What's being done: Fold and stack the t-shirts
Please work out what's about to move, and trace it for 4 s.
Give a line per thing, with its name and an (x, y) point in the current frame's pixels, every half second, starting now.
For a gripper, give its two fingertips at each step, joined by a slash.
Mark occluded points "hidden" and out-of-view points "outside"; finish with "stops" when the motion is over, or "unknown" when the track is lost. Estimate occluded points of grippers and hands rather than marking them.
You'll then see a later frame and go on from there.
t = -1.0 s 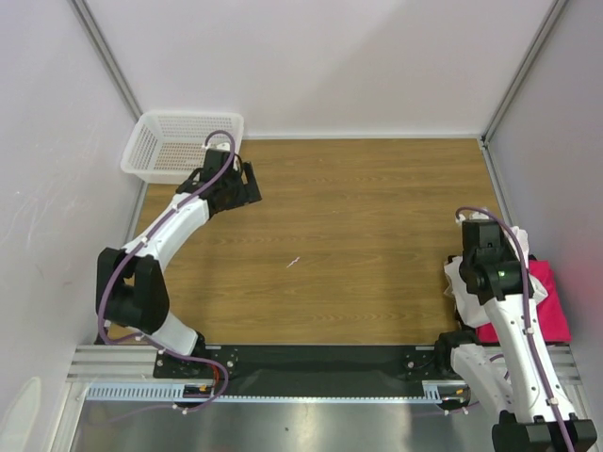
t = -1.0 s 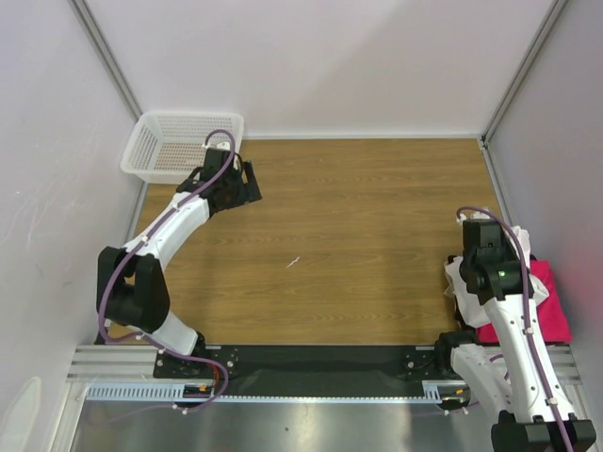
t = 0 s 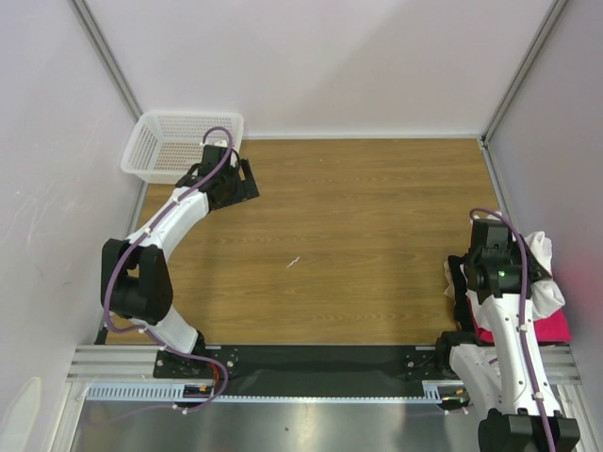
robot's left gripper: (230, 202)/(256, 193) (230, 202)/(256, 193) (224, 163)/(252, 158) (193, 116)/(230, 113) (200, 193)/(232, 187) (200, 208)/(232, 201) (186, 216)/(219, 210) (178, 235)/(208, 232) (178, 243)/(208, 238)
robot's right gripper: (540, 278)/(549, 275) (523, 247)/(568, 244) (449, 166)/(485, 176) (433, 104)/(464, 114) (400, 181)/(431, 185) (418, 202)/(451, 211) (435, 215)/(467, 227) (446, 233)/(474, 246) (435, 243)/(461, 257)

